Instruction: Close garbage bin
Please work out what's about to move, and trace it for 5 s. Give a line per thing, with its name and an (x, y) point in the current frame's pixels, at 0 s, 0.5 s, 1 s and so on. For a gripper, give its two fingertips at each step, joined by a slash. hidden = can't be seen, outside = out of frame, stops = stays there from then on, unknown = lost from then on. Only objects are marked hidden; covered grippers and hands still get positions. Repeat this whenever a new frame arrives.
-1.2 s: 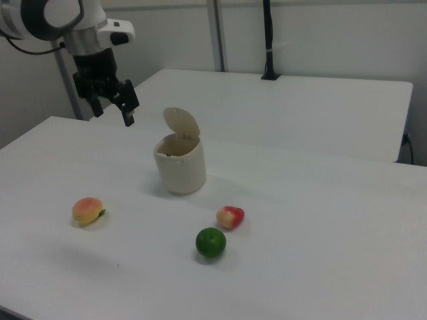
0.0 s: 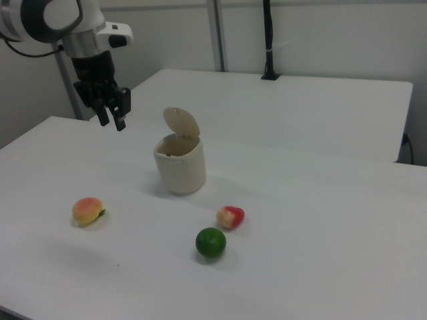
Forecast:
cream garbage bin lid: (181, 123) (181, 123) (181, 123) (181, 123) (181, 123) (181, 123) (181, 123) (181, 124) (180, 126) (179, 130) (178, 136)
gripper: (123, 128)/(106, 123) (121, 118)/(119, 118) (134, 99)/(134, 99) (155, 83)/(155, 83) (164, 81)/(164, 81) (175, 94)/(175, 94) (177, 100)/(177, 100) (179, 106)/(179, 106) (179, 112)/(179, 112) (179, 120)/(179, 120) (177, 131)/(177, 131)

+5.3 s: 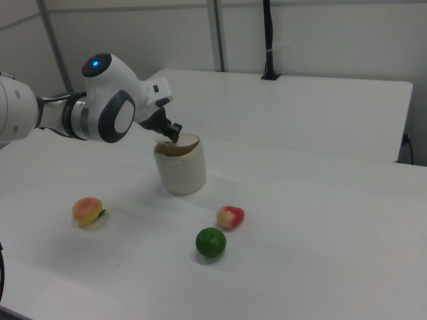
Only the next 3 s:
gripper: (177, 139)/(176, 139) (175, 148)/(175, 148) (175, 150)/(175, 150) (174, 149)/(174, 149) (169, 138)/(167, 138) (148, 133)/(130, 130) (124, 137)/(98, 131)

